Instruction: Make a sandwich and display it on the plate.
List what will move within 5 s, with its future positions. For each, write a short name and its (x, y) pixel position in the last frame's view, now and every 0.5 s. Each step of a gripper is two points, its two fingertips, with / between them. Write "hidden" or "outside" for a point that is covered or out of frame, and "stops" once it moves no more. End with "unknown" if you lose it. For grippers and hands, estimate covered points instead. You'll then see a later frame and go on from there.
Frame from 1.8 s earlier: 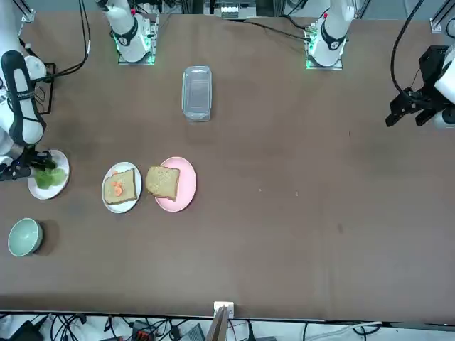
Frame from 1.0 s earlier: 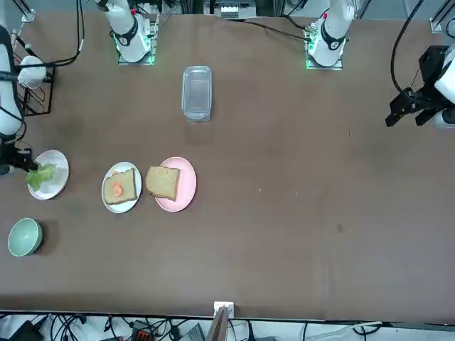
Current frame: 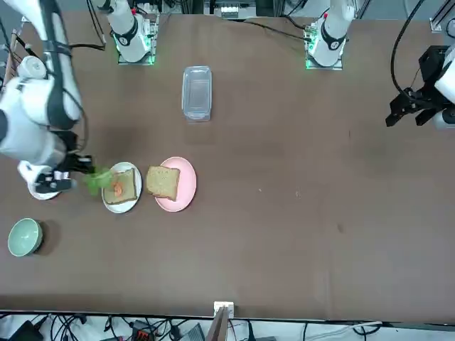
green lettuce leaf: (98, 180) (110, 182) (119, 183) (118, 184) (118, 185) stops
left gripper: (96, 169)/(94, 172) (107, 170)/(104, 174) (115, 171)/(112, 175) (115, 172)/(112, 176) (116, 173)/(113, 177) (118, 173)/(111, 175) (119, 173)/(107, 174) (126, 175)/(117, 175) (143, 177)/(137, 177) (155, 176)/(151, 176) (157, 174)/(153, 176)

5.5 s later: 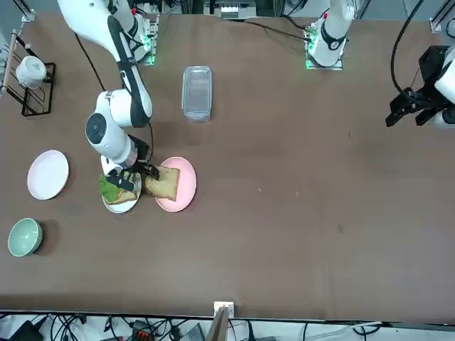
plain bread slice: (163, 183) (163, 183) (163, 183) (163, 183) (163, 183) (164, 184) (164, 185) (151, 184) (125, 183) (105, 180) (107, 172)
left gripper: (159, 176)/(154, 178) (159, 177)/(154, 178) (159, 178)/(155, 179) (159, 178)/(156, 180) (158, 178)/(155, 180) (157, 178)/(154, 180) (155, 178)/(153, 180) (141, 175)/(139, 179) (114, 175)/(112, 179) (93, 173)/(91, 177) (94, 169)/(92, 172)

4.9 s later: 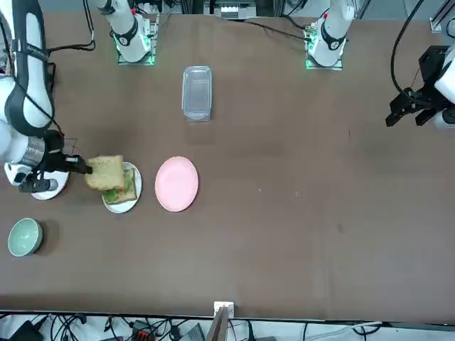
plain bread slice: (105, 173) (108, 174) (109, 177) (111, 178) stops
left gripper: (92, 169)/(91, 173) (96, 170)/(94, 174) (97, 173)/(96, 177) (98, 174)/(97, 178) (99, 174)/(98, 178) (100, 174)/(99, 178) (97, 176)/(95, 180) (93, 179)/(91, 182) (89, 181)/(86, 184) (71, 172)/(68, 175) (53, 163)/(49, 167)

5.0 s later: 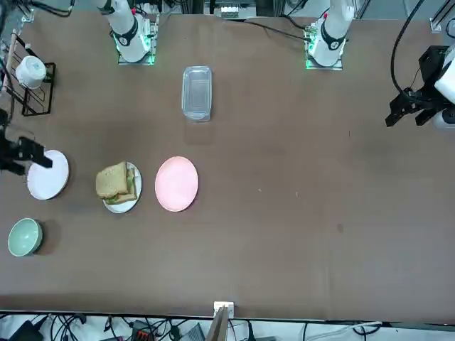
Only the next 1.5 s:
left gripper: (53, 163)/(49, 167) (45, 142)/(43, 146) (52, 116)/(49, 120) (53, 98)/(50, 102)

